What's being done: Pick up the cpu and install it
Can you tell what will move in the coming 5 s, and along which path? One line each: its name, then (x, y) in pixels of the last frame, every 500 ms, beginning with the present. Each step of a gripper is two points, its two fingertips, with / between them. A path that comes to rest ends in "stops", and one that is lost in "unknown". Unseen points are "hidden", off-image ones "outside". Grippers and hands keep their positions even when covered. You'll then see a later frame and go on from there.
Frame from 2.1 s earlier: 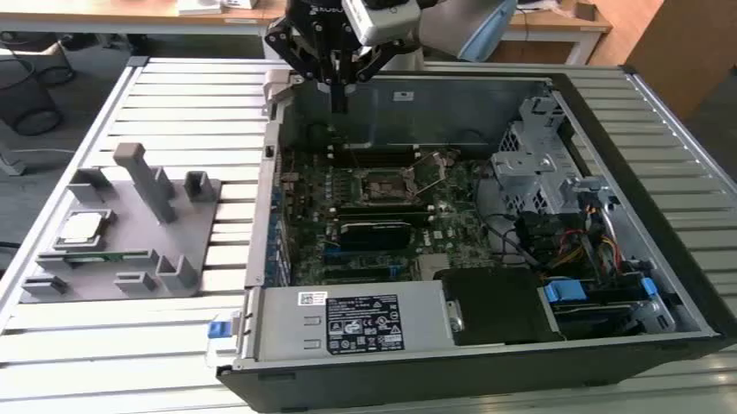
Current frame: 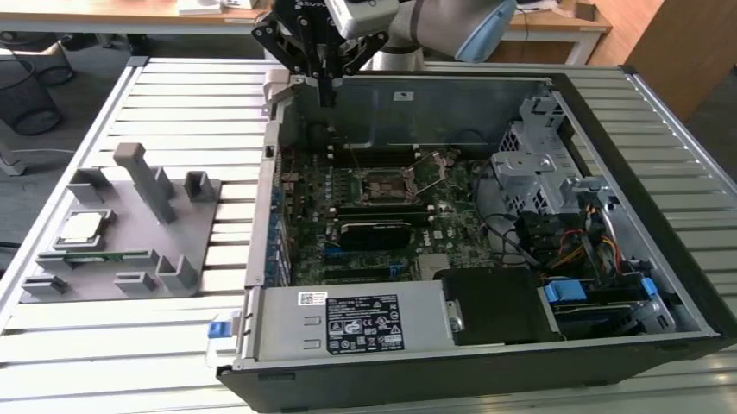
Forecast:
gripper: (327, 109)/(326, 109) (323, 104)/(322, 104) (316, 102)/(315, 102) (309, 102)/(309, 102) (302, 101)/(302, 101) (297, 101)/(296, 101) (290, 101)/(289, 101) (281, 101)/(280, 101) (272, 101)/(271, 101) (266, 101)/(266, 101) (258, 101)/(258, 101)

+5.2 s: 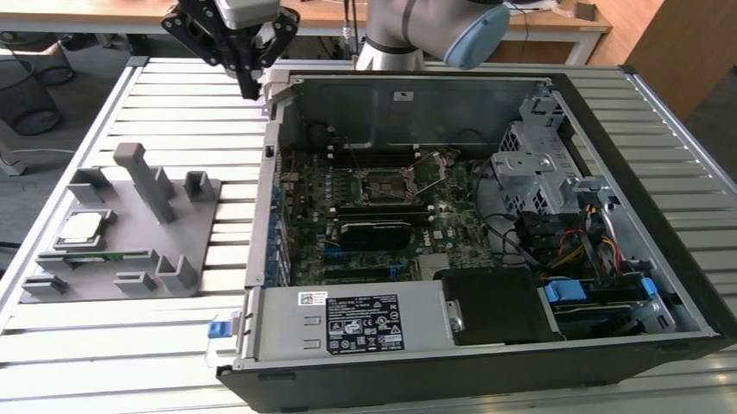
gripper: (254, 101)/(253, 101) (241, 102)/(241, 102) (230, 103)/(230, 103) (223, 105)/(222, 105) (214, 109)/(214, 109) (202, 112)/(201, 112) (190, 113)/(189, 113) (177, 113)/(176, 113) (163, 114)/(162, 114) (150, 115)/(149, 115) (134, 116)/(134, 116)

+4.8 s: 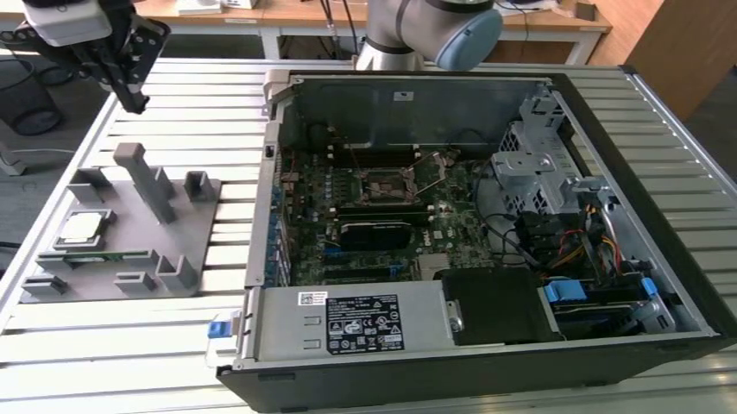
gripper: (141, 115)/(140, 115) (126, 116)/(126, 116) (116, 117)/(115, 117) (102, 118)/(102, 118) (90, 119)/(90, 119) (77, 121)/(77, 121) (66, 123)/(65, 123) (55, 125)/(54, 125) (43, 128)/(42, 128) (30, 129)/(30, 129) (19, 129)/(19, 129)

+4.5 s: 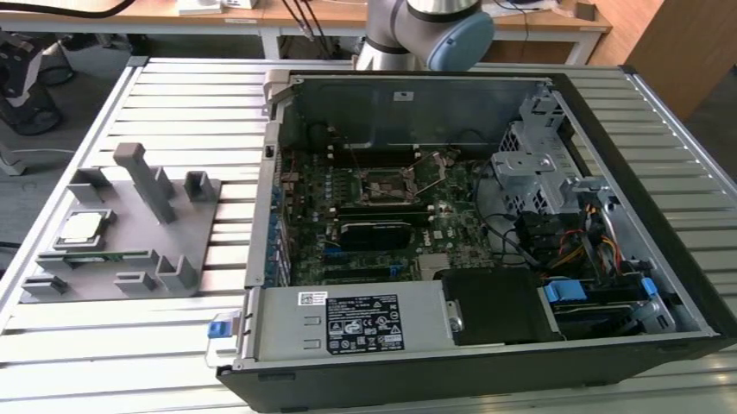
gripper: (30, 129)/(30, 129) (19, 129)/(19, 129) (11, 130)/(11, 130) (7, 130)/(6, 130) (4, 130)/(4, 130) (5, 132)/(4, 132) (9, 138)/(9, 137) (10, 143)/(10, 143) (11, 147)/(11, 147) (11, 149)/(11, 149) (20, 150)/(2, 150)

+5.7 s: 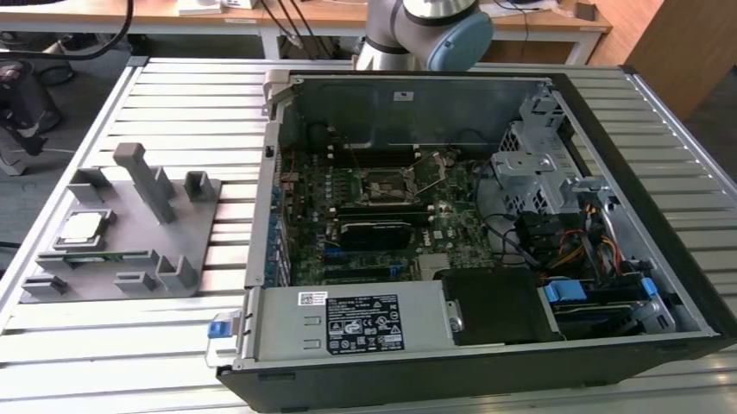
gripper: (33, 157)/outside (43, 162)/outside (46, 167)/outside (50, 172)/outside (53, 177)/outside (55, 182)/outside (57, 184)/outside (58, 185)/outside (62, 189)/(2, 192) (64, 192)/(4, 194) (65, 194)/(6, 196)

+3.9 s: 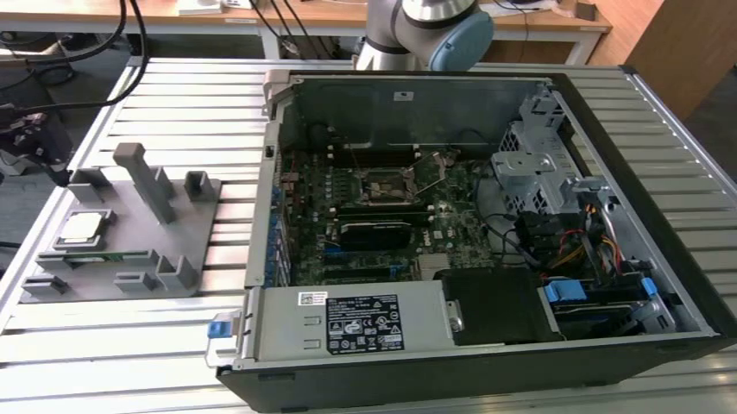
gripper: (61, 189)/(1, 191) (64, 191)/(4, 194) (65, 193)/(6, 196) (67, 195)/(8, 198) (69, 198)/(11, 201) (70, 200)/(13, 202) (72, 202)/(15, 204) (74, 203)/(17, 206) (75, 205)/(18, 208) (77, 207)/(20, 210) (78, 209)/(23, 212)

